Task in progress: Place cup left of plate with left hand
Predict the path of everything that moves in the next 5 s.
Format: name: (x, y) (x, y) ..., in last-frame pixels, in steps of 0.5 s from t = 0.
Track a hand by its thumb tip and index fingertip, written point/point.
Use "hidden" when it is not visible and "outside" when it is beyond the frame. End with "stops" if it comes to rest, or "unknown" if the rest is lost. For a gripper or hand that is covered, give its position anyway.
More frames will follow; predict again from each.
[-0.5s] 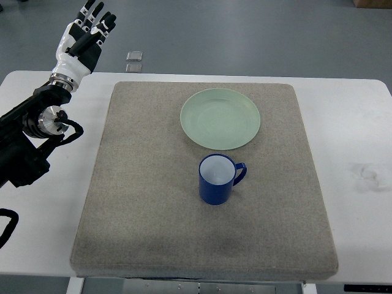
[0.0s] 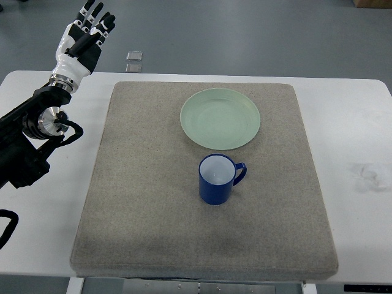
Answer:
black and white robot hand: (113, 17)/(94, 1) (135, 46)/(125, 21) (157, 76)/(155, 41) (176, 108)/(184, 66) (183, 149)/(202, 105) (197, 178)/(221, 133) (208, 187)/(232, 142) (214, 193)/(239, 148) (218, 194)/(244, 149) (219, 190)/(243, 155) (221, 186)/(242, 156)

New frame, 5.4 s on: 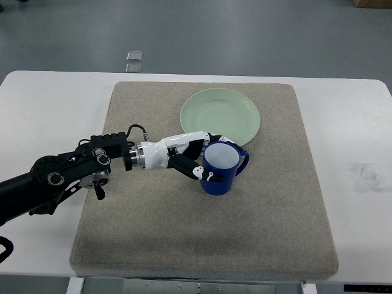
blue mug: (222, 168) (196, 124) (162, 99) (142, 94) (141, 98) (143, 103) (142, 104) stops
black and white robot hand: (222, 179)/(243, 151) (201, 132)/(211, 102) (171, 104)/(174, 76) (152, 97)/(152, 70) (152, 102)/(151, 75) (151, 101)/(147, 71) (141, 87)/(132, 52) (131, 73)/(117, 33) (121, 45)/(100, 9) (121, 34)/(99, 8) (124, 34)/(104, 7)

